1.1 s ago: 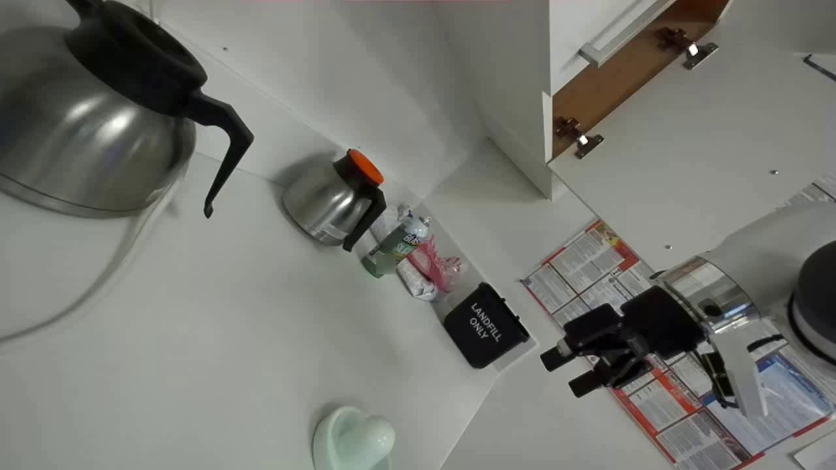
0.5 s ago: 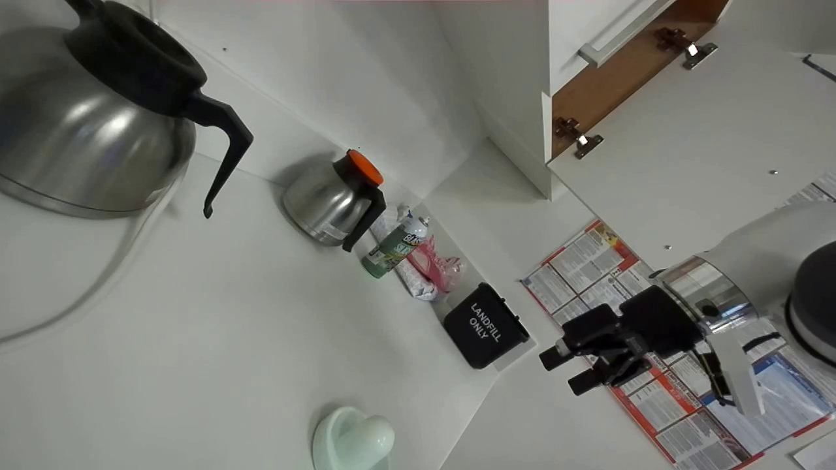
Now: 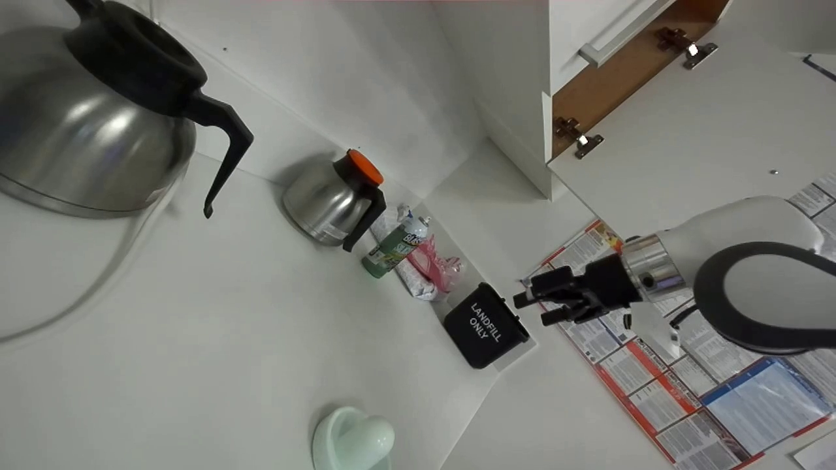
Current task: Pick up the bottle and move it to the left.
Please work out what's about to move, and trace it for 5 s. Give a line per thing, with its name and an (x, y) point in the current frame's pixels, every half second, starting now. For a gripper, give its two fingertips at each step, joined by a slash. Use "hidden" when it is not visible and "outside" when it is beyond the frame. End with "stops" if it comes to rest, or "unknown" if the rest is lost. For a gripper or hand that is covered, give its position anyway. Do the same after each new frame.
gripper: (543, 321)/(518, 305) (504, 296)/(480, 281) (507, 290)/(483, 275) (487, 270)/(463, 258) (451, 249)/(427, 242) (443, 246)/(419, 239) (439, 246)/(415, 240) (426, 246)/(401, 240) (421, 241)/(396, 235) (415, 240)/(394, 233) (412, 237)/(393, 231)

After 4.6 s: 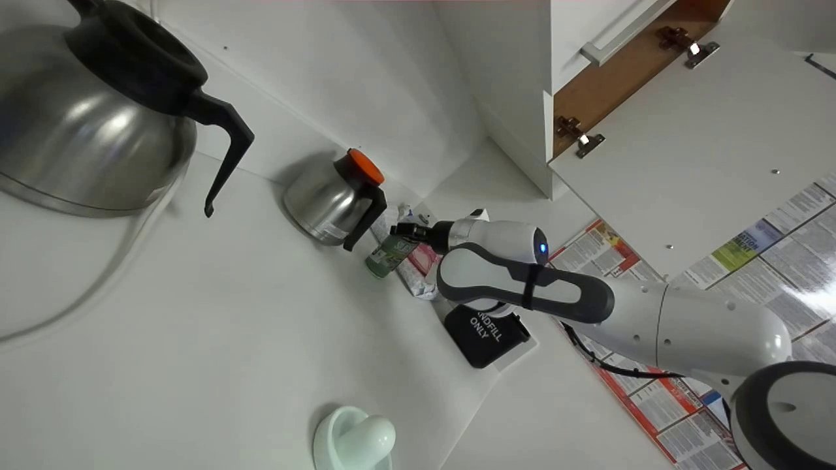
green spray can: (397, 245) (396, 242) (398, 238) (394, 242) (389, 246) (383, 248) (350, 222) (332, 194) (315, 202) (305, 211) (302, 217)
gripper: (413, 238)/(393, 232) (411, 237)/(392, 231) (416, 228)/(396, 220) (441, 235)/(420, 227) (422, 239)/(397, 235) (398, 222)/(370, 227) (363, 195)/(336, 209) (349, 165)/(324, 176) (329, 178)/(308, 190) (315, 184)/(294, 198) (331, 168)/(304, 183)

